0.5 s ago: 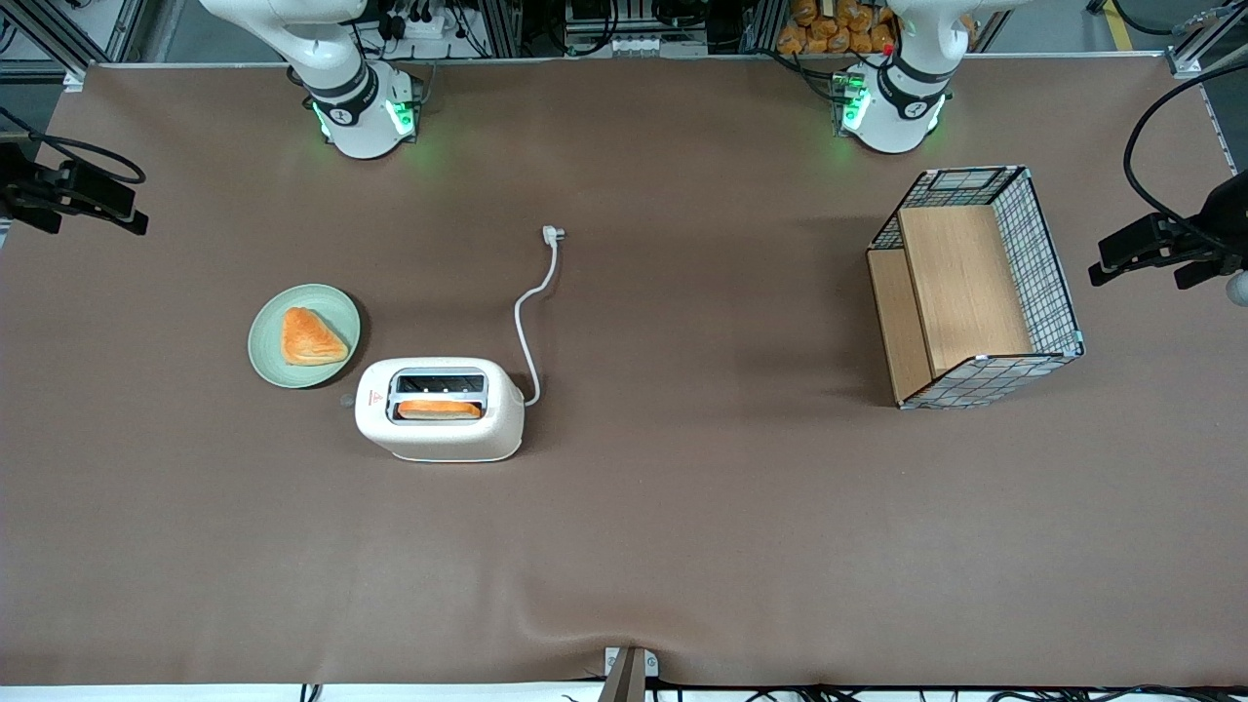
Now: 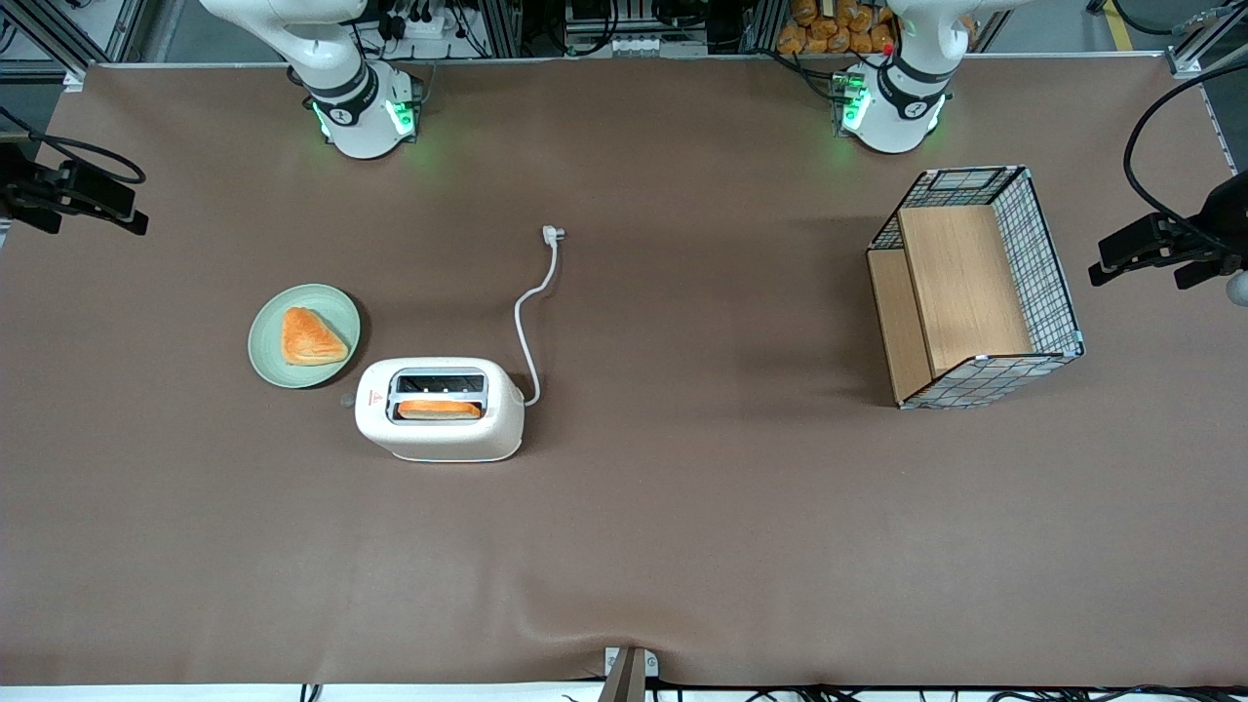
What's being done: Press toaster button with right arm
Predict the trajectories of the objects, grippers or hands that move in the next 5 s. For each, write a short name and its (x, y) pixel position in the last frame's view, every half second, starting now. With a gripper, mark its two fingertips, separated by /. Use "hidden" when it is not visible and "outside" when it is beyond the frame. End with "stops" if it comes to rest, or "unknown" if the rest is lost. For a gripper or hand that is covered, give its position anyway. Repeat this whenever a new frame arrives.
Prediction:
gripper: (65, 227)/(144, 227) (68, 227)/(147, 227) (75, 231)/(154, 229) (104, 245)/(181, 235) (161, 285)/(231, 265) (237, 328)/(255, 316) (282, 363)/(282, 363) (313, 374)/(313, 374) (324, 372)/(325, 372) (341, 382)/(341, 382) (352, 387)/(353, 386)

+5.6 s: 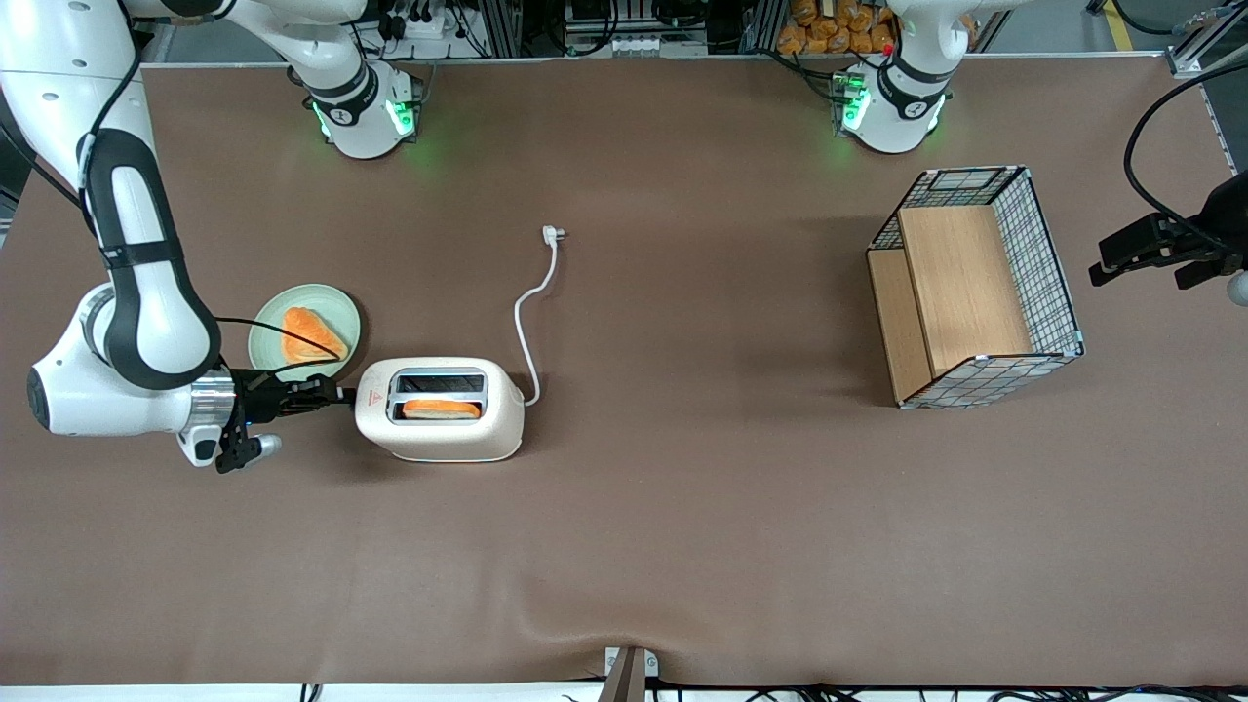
gripper: (355, 395)/(355, 395) (361, 397)/(362, 397) (364, 401)/(364, 401) (346, 411)/(346, 411) (250, 410)/(275, 394) (158, 347)/(211, 324) (158, 301)/(223, 283) (76, 278)/(148, 264) (69, 228)/(139, 228) (53, 217)/(127, 224) (37, 237)/(115, 245)

